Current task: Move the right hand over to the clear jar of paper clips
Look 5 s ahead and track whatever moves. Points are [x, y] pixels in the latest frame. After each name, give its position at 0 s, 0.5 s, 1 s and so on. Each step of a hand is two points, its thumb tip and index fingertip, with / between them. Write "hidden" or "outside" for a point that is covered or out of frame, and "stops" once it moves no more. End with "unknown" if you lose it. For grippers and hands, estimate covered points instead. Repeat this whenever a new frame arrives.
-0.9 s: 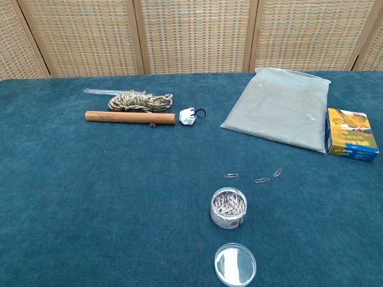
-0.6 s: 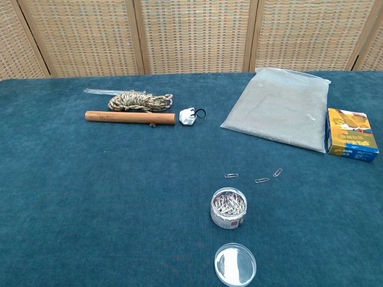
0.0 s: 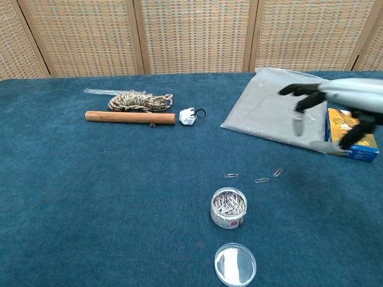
silver paper clip: [278, 173] [278, 173] hidden [276, 171] [276, 170] [276, 171] [281, 171] [269, 162] [233, 176] [223, 187] [227, 197]
right robot hand: [311, 144]/[299, 135] [271, 163]/[262, 156] [272, 171]/[263, 165] [275, 176]/[265, 171] [277, 178]/[268, 172] [279, 178]/[271, 173] [278, 176]/[275, 174] [266, 166]/[264, 164] [229, 181]/[227, 179] [218, 192]/[216, 191] [229, 194]/[223, 187]

